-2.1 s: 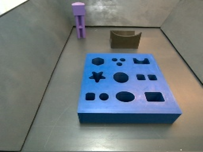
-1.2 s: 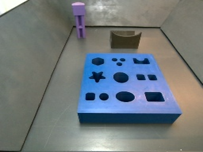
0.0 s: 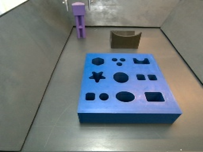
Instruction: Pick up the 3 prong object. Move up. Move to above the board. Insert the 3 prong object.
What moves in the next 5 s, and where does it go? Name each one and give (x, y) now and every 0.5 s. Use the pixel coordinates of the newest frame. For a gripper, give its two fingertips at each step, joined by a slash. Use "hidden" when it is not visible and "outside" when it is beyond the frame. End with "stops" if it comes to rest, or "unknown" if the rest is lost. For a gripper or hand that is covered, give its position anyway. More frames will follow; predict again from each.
purple three-prong peg: (80, 19) (80, 19) (80, 19) (80, 17) (79, 13) (78, 8) (73, 3) (74, 2) (75, 1) (83, 1) (92, 1)
gripper: (89, 10)/(70, 11) (89, 14)/(71, 15) (84, 14)/(76, 15) (84, 14)/(75, 14) (83, 11)/(75, 12) (82, 2)/(73, 2) outside outside outside outside outside

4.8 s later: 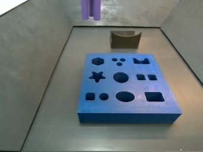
purple three-prong peg: (91, 1) (94, 1) (93, 3) (96, 10) (110, 17) (124, 25) (128, 28) (122, 29) (123, 30) (118, 33) (117, 34)
gripper: outside outside outside outside (120, 9)/(103, 10) (133, 19)/(117, 20) (138, 22)/(123, 22) (131, 24)/(118, 22) (131, 26)/(120, 23) (126, 31)/(116, 26) (122, 31)/(114, 26)

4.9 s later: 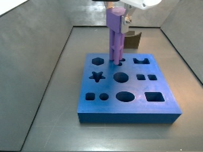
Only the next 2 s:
purple three-prong peg: (116, 34) (118, 34) (118, 34) (118, 34) (121, 41)
gripper: (122, 31)/(114, 26) (123, 31)/(116, 26) (124, 31)/(116, 26) (124, 31)/(115, 26) (128, 40)/(119, 35)

